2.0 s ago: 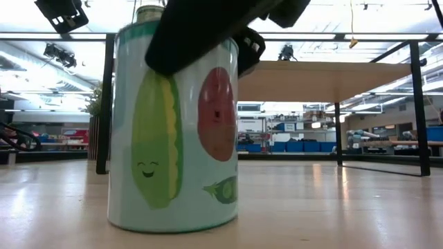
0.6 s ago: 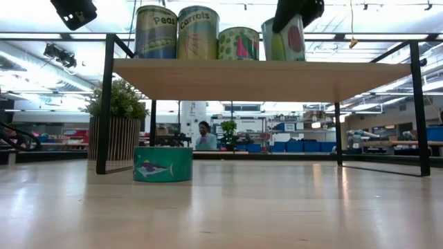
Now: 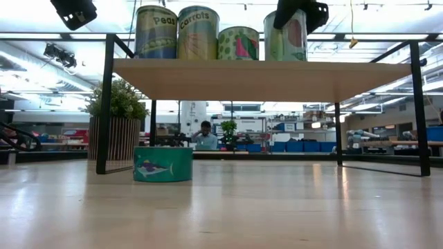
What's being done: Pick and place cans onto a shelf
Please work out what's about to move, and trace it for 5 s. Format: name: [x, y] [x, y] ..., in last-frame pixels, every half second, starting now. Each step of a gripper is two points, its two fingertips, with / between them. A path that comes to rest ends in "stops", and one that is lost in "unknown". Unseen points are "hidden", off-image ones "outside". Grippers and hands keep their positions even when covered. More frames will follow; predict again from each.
robot's left gripper: [96, 3]/outside outside outside [1, 5]/outside outside outside outside outside outside outside outside
robot's right gripper: [276, 32]/[287, 51] outside/[285, 21] outside outside/[216, 55] [121, 123]/[194, 139] [124, 116]/[188, 130] [132, 127]/[188, 134] [133, 165]/[187, 168] [105, 142]/[155, 154] outside outside/[273, 2]

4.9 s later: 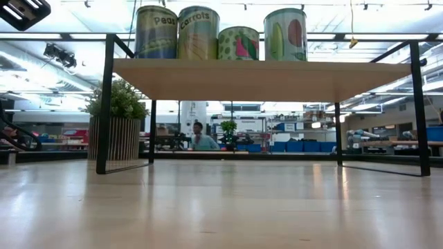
robot's right gripper: outside [291, 27]/[300, 42] [321, 47]/[312, 63] [300, 49]/[288, 63] [289, 63]/[277, 74] [283, 72]/[268, 82] [289, 68]/[271, 81] [304, 79]/[287, 86] [288, 75]/[274, 81] [296, 45]/[288, 59] outside

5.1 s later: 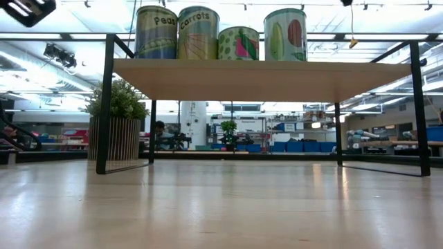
robot's left gripper: outside outside outside outside outside [121, 27]/[118, 6] [123, 33]/[121, 15] [122, 46]/[121, 27] [121, 46]/[118, 26] [118, 55]/[117, 35] [113, 66]/[114, 47]
robot's right gripper: outside outside/[325, 11] outside/[338, 24] [349, 6]/[340, 41] [341, 27]/[333, 60] [340, 30]/[332, 63] [345, 22]/[336, 52] [337, 41]/[334, 62] [335, 66]/[341, 79] [338, 92]/[348, 100] [338, 89]/[348, 98]

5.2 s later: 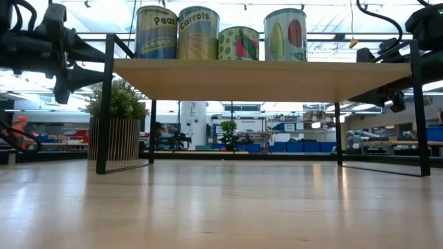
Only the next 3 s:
robot's left gripper: [113, 71]/[115, 55] [114, 63]/[113, 48] stops

